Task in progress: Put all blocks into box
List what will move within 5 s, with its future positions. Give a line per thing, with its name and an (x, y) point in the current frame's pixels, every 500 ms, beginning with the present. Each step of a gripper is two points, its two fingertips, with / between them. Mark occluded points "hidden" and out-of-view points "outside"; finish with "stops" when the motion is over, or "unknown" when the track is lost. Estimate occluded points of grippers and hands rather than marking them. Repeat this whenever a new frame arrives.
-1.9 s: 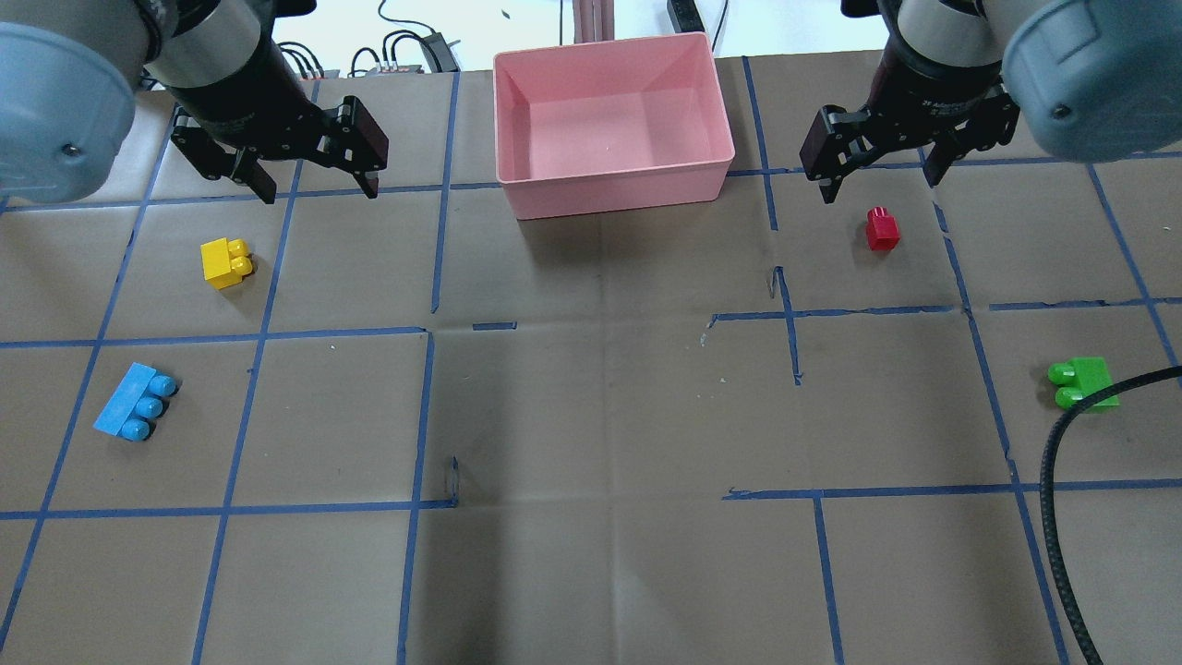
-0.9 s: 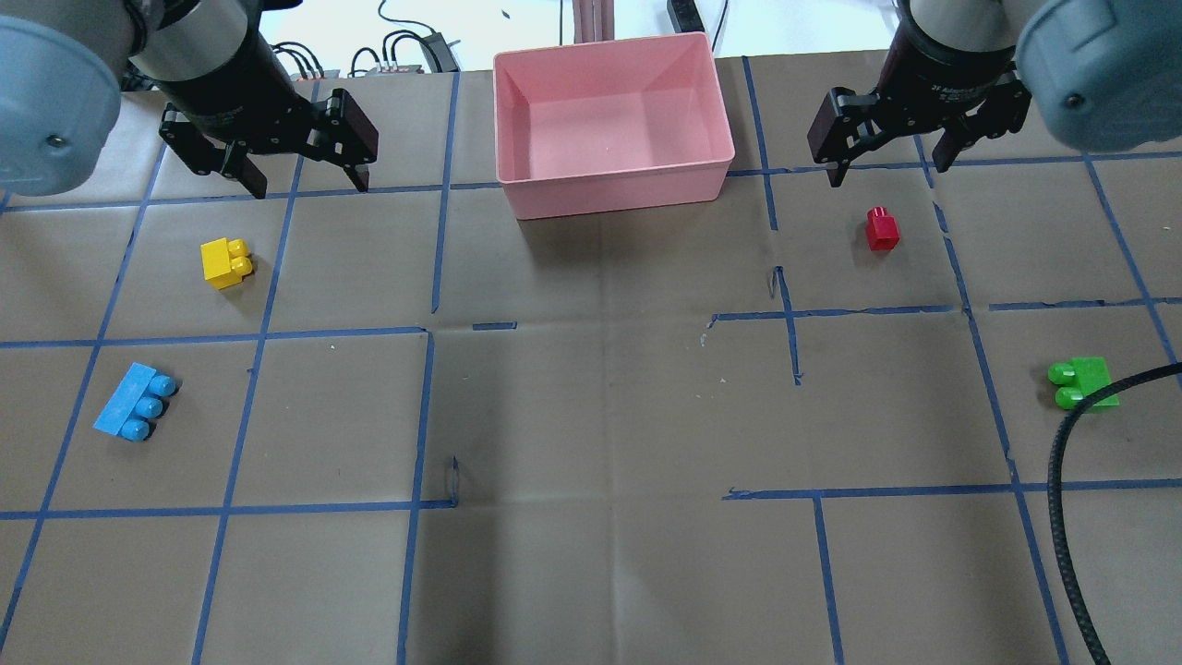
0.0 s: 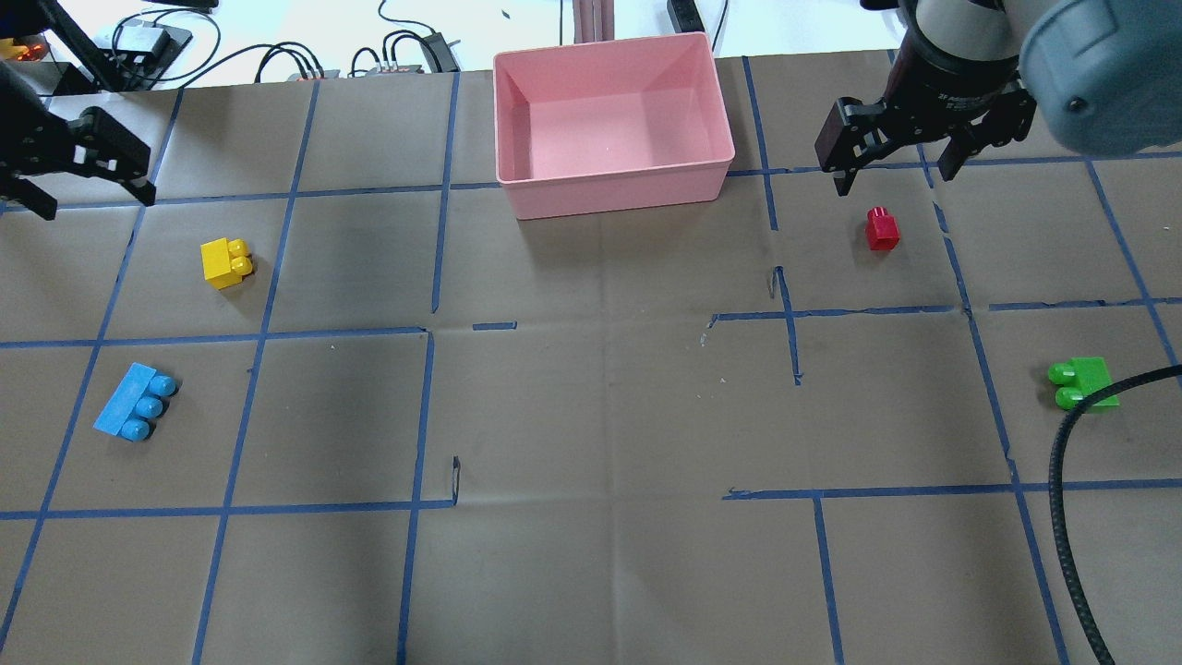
blue block: (135, 401) (135, 401) (135, 401) (135, 401) (135, 401) (135, 401) (135, 401) (135, 401) (123, 384) (87, 319) (109, 219)
robot's left gripper: (51, 216)/(141, 204) outside/(31, 293) outside/(38, 338) (27, 315)/(78, 341) (86, 352)/(138, 379) (113, 373)/(163, 398) (124, 385)/(173, 407) (132, 388)/(173, 407) (131, 383)/(163, 399) (83, 302)/(118, 320) (80, 191)/(120, 206)
robot's right gripper: (847, 188)/(942, 175) (950, 190)/(1041, 173) (1020, 211)/(1101, 196) (1041, 273)/(1116, 266) (1076, 313)/(1155, 310) (1078, 358)/(1157, 358) (1077, 384)/(1155, 386) (1069, 385)/(1144, 386) (1069, 377)/(1142, 377) (1058, 382)/(1128, 380) (1050, 389)/(1118, 386)

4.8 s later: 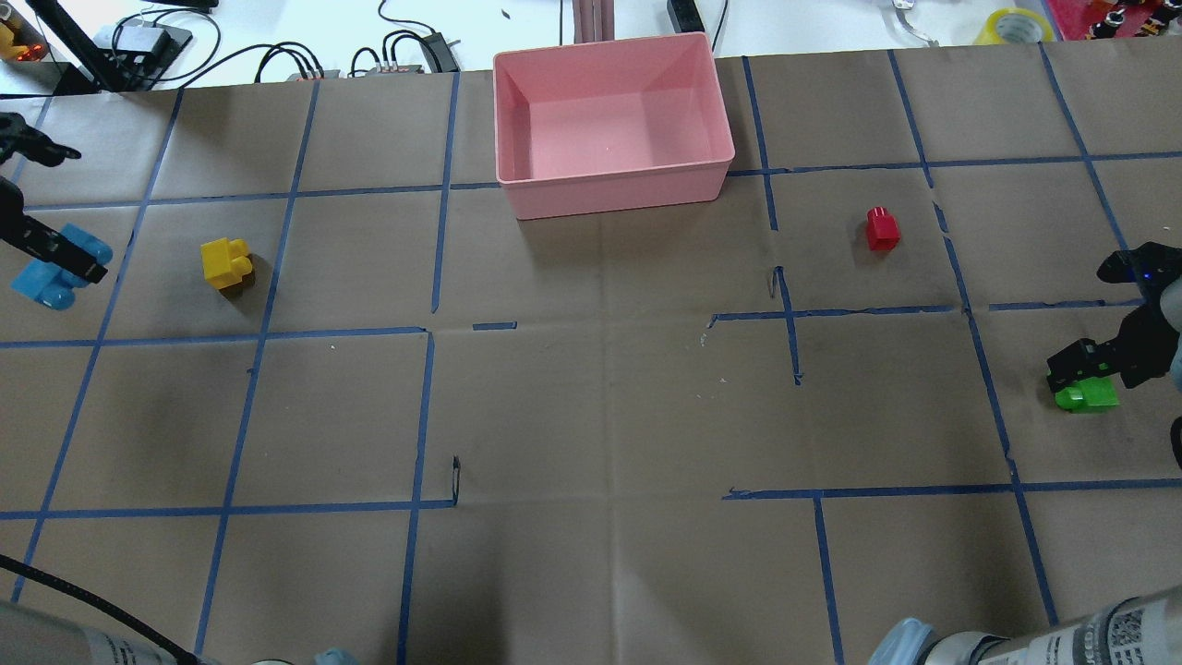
blue block: (61, 266) (164, 166) (286, 124) (418, 115) (550, 106) (559, 132) (558, 155) stops
green block: (1082, 384) (1082, 384) (1099, 379) (1124, 372) (1150, 365) (1126, 291) (1078, 216) (963, 156) (833, 101) (655, 77) (639, 77)
robot's left gripper: (61, 238)/(98, 255) (143, 147)/(187, 155) (306, 77)/(350, 74) (478, 66)/(522, 56) (540, 105)/(580, 95) (539, 109)/(579, 99) (504, 72)/(565, 54) (346, 24)/(415, 13) (194, 67)/(259, 64) (146, 139)/(208, 131) (152, 206)/(214, 188)
robot's right gripper: (1053, 386)/(1122, 384) (1049, 390)/(1117, 387) (1051, 394)/(1112, 392) (1069, 406)/(1115, 404) (1116, 373)/(1167, 368) (1124, 297)/(1177, 284) (1053, 234)/(1103, 220) (897, 146)/(947, 136) (712, 72)/(754, 63) (629, 91)/(667, 81) (611, 77)/(658, 63)

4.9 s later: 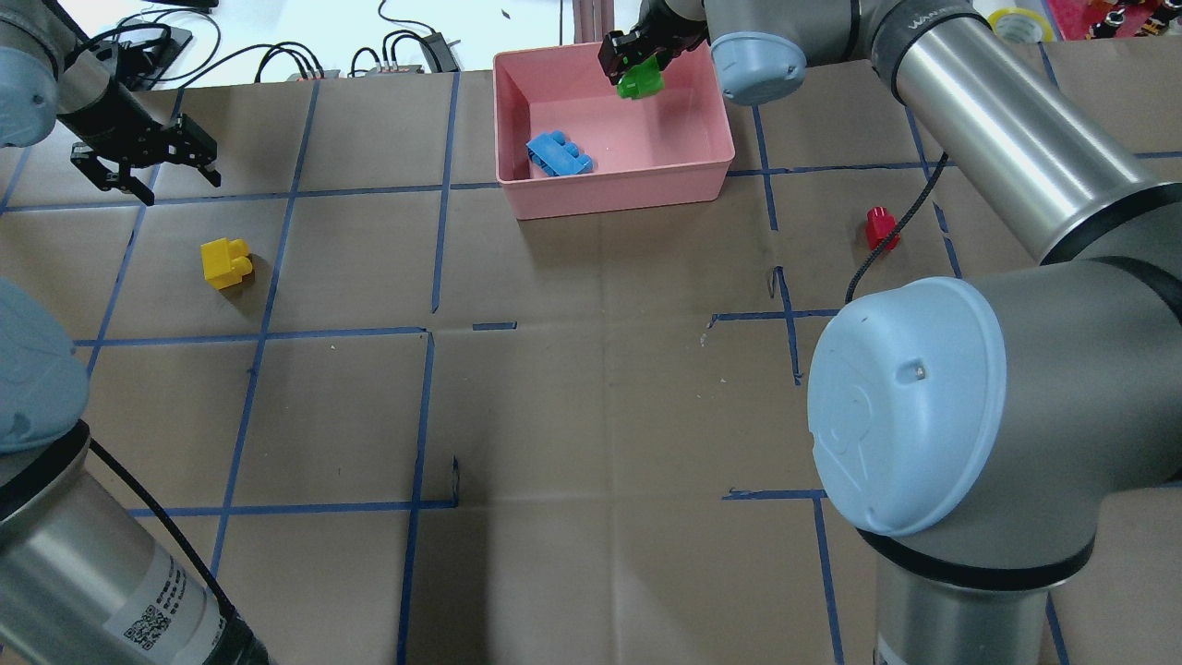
green block: (639, 74) (637, 95) (635, 116) stops
yellow block: (227, 262) (227, 262) (227, 262) (227, 262) (227, 262) (223, 261) (219, 261) (251, 185) (289, 99) (382, 68) (532, 94)
robot's left gripper: (152, 198)/(214, 181) (166, 255)/(226, 234) (174, 263)/(233, 243) (184, 265)/(242, 245) (192, 271)/(249, 251) (202, 269)/(243, 255) (200, 265)/(238, 253) (160, 202)/(202, 190) (223, 85)/(268, 77) (414, 52)/(458, 44) (537, 94)/(577, 85)
robot's right gripper: (614, 78)/(656, 66) (614, 78)/(671, 62) (729, 93)/(795, 75) (834, 106)/(904, 81) (879, 151)/(947, 129) (858, 182)/(916, 168) (850, 210)/(904, 202) (848, 239)/(904, 235) (859, 244)/(900, 241) (864, 230)/(903, 227) (860, 241)/(897, 239)

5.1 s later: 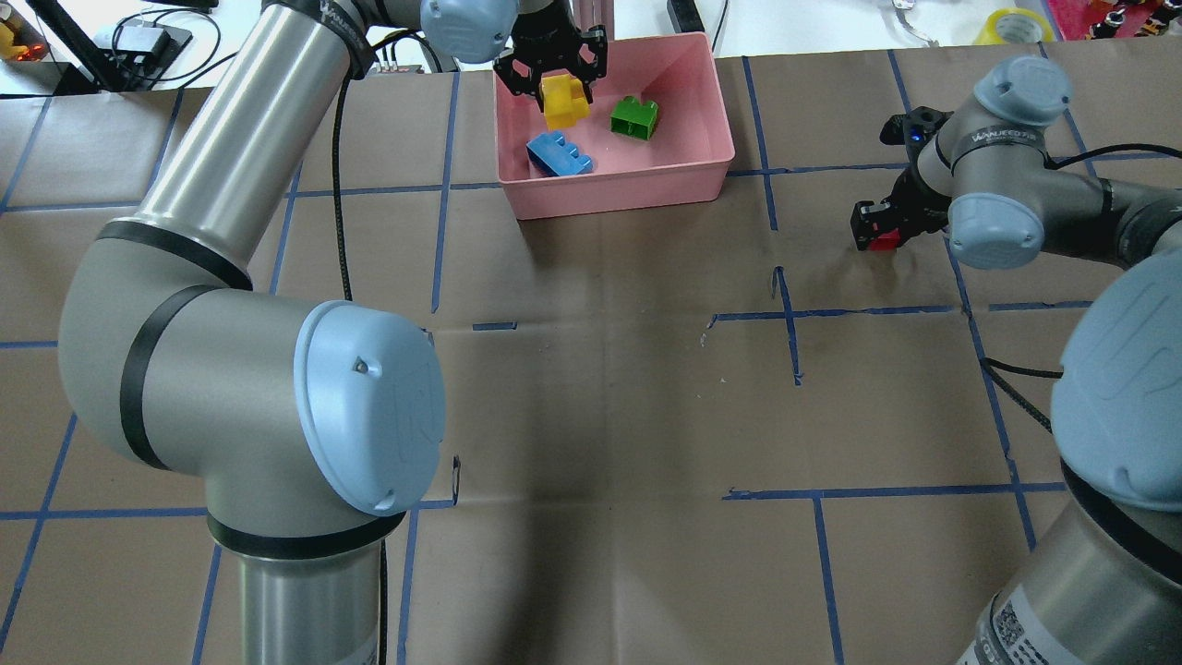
yellow block: (563, 100) (567, 127) (576, 117) stops
red block: (881, 229) (881, 229) (902, 218) (915, 128) (769, 56) (683, 43) (664, 89) (696, 161) stops
robot's left gripper: (542, 103)/(582, 95) (525, 97)/(580, 88) (482, 57)/(550, 46) (368, 70)/(448, 67) (295, 166)/(384, 170) (288, 183)/(378, 191) (288, 185)/(377, 196) (268, 182)/(357, 193) (264, 183)/(354, 194) stops
robot's right gripper: (859, 244)/(896, 241) (870, 249)/(892, 248) (897, 229)/(922, 226) (905, 159)/(933, 155) (750, 85)/(773, 78) (673, 68)/(694, 60) (644, 87)/(676, 73) (650, 83)/(705, 59) (725, 124)/(791, 105) (794, 195)/(872, 174) (824, 267)/(915, 248)

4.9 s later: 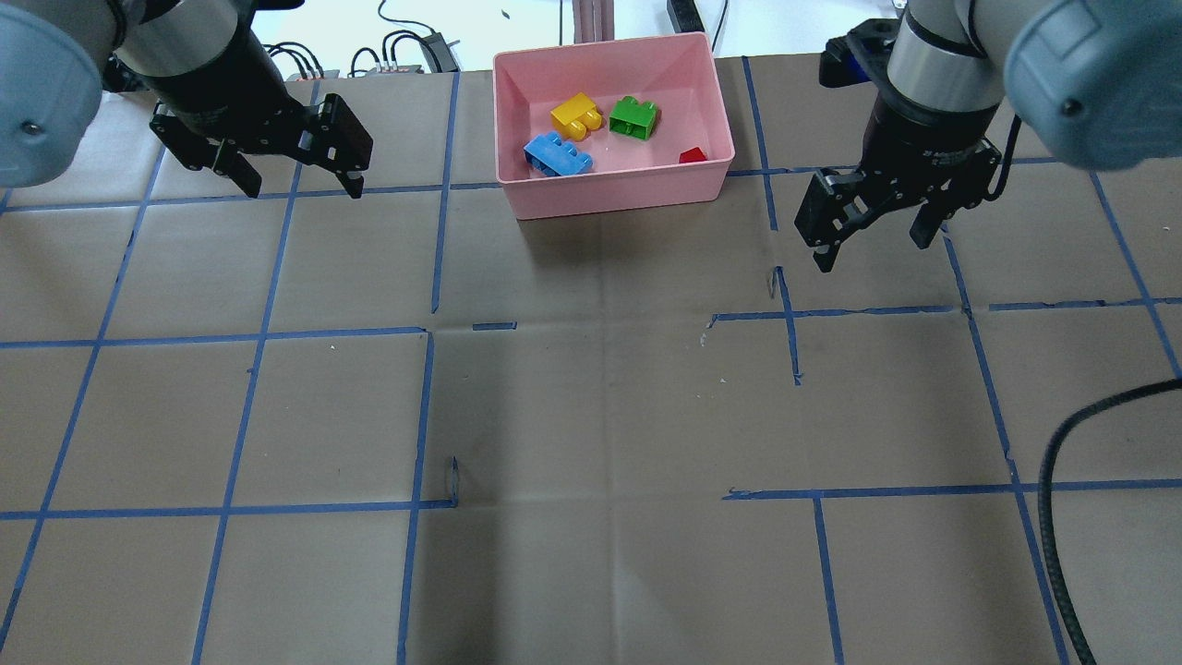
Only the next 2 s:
robot's right gripper: (823, 265)/(912, 244) (842, 260)/(941, 253) (854, 243)/(958, 246) stops

